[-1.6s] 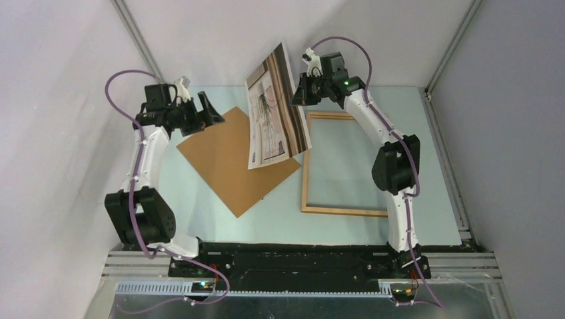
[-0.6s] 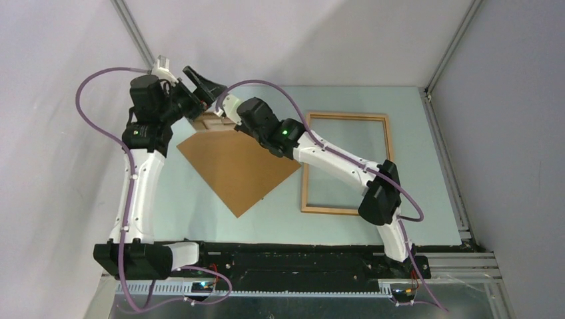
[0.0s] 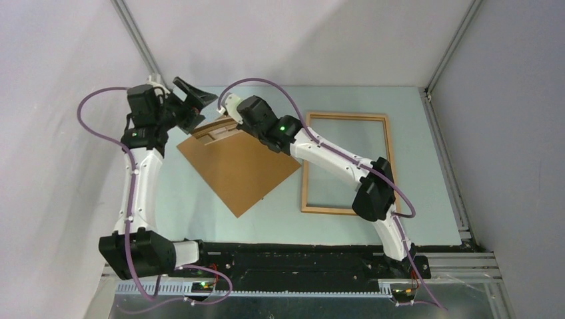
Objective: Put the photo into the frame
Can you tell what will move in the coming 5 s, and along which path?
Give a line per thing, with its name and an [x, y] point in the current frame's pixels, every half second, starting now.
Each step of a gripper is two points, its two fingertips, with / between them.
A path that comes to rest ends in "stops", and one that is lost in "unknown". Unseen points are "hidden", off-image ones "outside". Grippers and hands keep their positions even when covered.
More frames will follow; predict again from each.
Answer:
printed photo sheet: [218, 130] [218, 126] [217, 122] [221, 128] [222, 131] [222, 131] [222, 127] [221, 121] [239, 107] [287, 107] [330, 118]
robot's left gripper: [204, 115]/[216, 97] [204, 118]/[213, 99] [217, 125]/[223, 103] [223, 128]/[228, 110] [226, 128]/[229, 116] [228, 126]/[230, 120] [229, 123]/[229, 123] [228, 112]/[228, 112] [230, 91]/[230, 91] [276, 95]/[276, 95] [337, 108]/[337, 108]
robot's right gripper: [260, 121]/[260, 121] [266, 117]/[266, 117] [253, 130]/[253, 130] [252, 140]/[252, 140] [250, 141]/[250, 141] [246, 140]/[246, 140] [243, 144]/[247, 137] [235, 152]/[251, 131] [251, 118]/[274, 96] [336, 100]/[362, 92] [400, 109]/[425, 114]

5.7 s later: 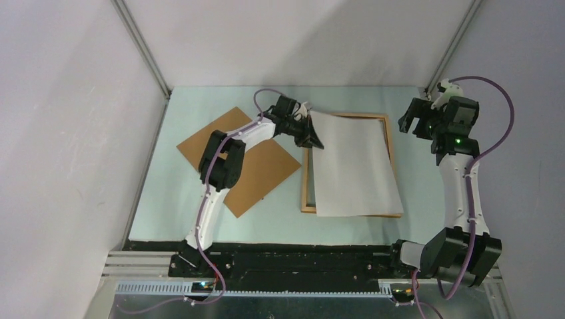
robot's left gripper: [324, 147]/[324, 147] [320, 140]/[320, 140] [320, 141]/[320, 141] [321, 141]/[321, 141] [324, 141]/[324, 141] [323, 141]/[323, 141] [322, 144]/[322, 144] [321, 145]/[321, 145] [321, 145]/[322, 144] [317, 144]/[325, 141] [306, 144]/[324, 139]
robot's right gripper: [401, 121]/[424, 126] [402, 124]/[426, 129] [400, 131]/[423, 136] [399, 135]/[422, 140] stops

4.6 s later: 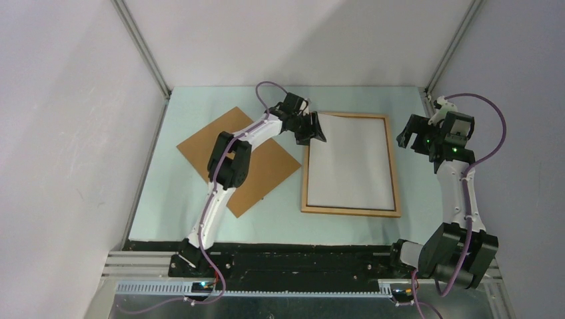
robot's left gripper: [314, 145]/[325, 141] [299, 141]/[319, 138] [269, 133]/[290, 134] [219, 158]/[241, 158] [192, 172]/[213, 164] [189, 178]/[208, 168] [191, 183]/[211, 172] [196, 184]/[214, 172] [199, 181]/[216, 169] stops
robot's right gripper: [399, 138]/[421, 143] [399, 138]/[421, 143] [377, 136]/[399, 136] [321, 132]/[342, 121] [285, 132]/[302, 119] [268, 132]/[284, 122] [264, 137]/[280, 131] [271, 134]/[286, 133] [267, 140]/[281, 142] [262, 143]/[276, 146] [263, 144]/[276, 148]

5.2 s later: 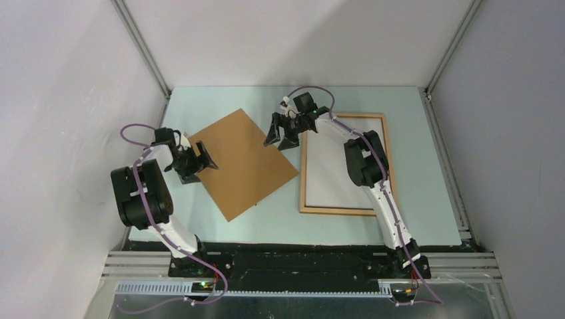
brown backing board: [237, 164] [235, 157] [239, 159] [244, 165] [244, 165] [244, 165] [246, 163] [249, 154] [247, 143] [241, 141] [236, 139]
robot's left gripper: [201, 180]/[218, 168] [203, 177]/[219, 167] [205, 176]/[220, 165] [203, 175]/[219, 165] [199, 175]/[216, 165] [206, 176]/[223, 166] [208, 173]/[224, 163] [208, 155]/[222, 145] [211, 132]/[224, 124] [222, 133]/[232, 126] [220, 123]/[220, 123]
robot's right gripper: [264, 146]/[277, 150] [256, 136]/[268, 139] [265, 144]/[278, 145] [271, 158]/[286, 158] [272, 154]/[287, 155] [270, 155]/[285, 155] [270, 155]/[284, 156] [272, 154]/[287, 154] [272, 153]/[284, 156] [269, 158]/[277, 162] [269, 158]/[278, 162]

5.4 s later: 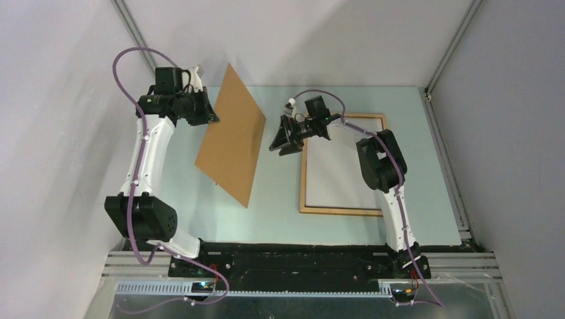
brown backing board: [232, 137] [243, 137] [252, 139] [262, 140] [275, 144] [289, 148] [291, 152] [294, 152] [310, 145] [344, 132] [358, 148]
robot's left gripper: [219, 120]/[219, 120] [235, 120]/[235, 120] [253, 123]/[253, 123] [260, 125]/[269, 126] [273, 130]/[291, 136] [277, 132]/[295, 138] [269, 131]/[287, 138] [244, 129]/[262, 130] [243, 131]/[259, 131] [248, 130]/[264, 129] [251, 132]/[266, 131]
robot's right gripper: [270, 149]/[280, 154] [271, 131]/[279, 137] [276, 126]/[284, 133] [280, 114]/[289, 121] [282, 108]/[292, 116] [289, 112]/[301, 119] [300, 126]/[307, 128] [309, 129]/[309, 129] [332, 121]/[332, 121] [373, 114]/[373, 114] [391, 132]/[391, 132]

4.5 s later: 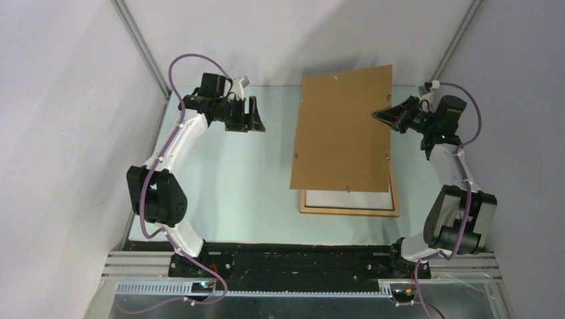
brown backing board: [344, 131] [358, 149] [359, 154] [357, 156] [355, 154] [352, 154] stops
robot's right gripper: [374, 114]/[374, 114] [391, 133]/[391, 133] [388, 138]/[388, 138] [382, 138]/[382, 138] [380, 136]/[380, 136] [379, 135]/[379, 135] [377, 136]/[377, 136] [376, 138]/[376, 138] stops

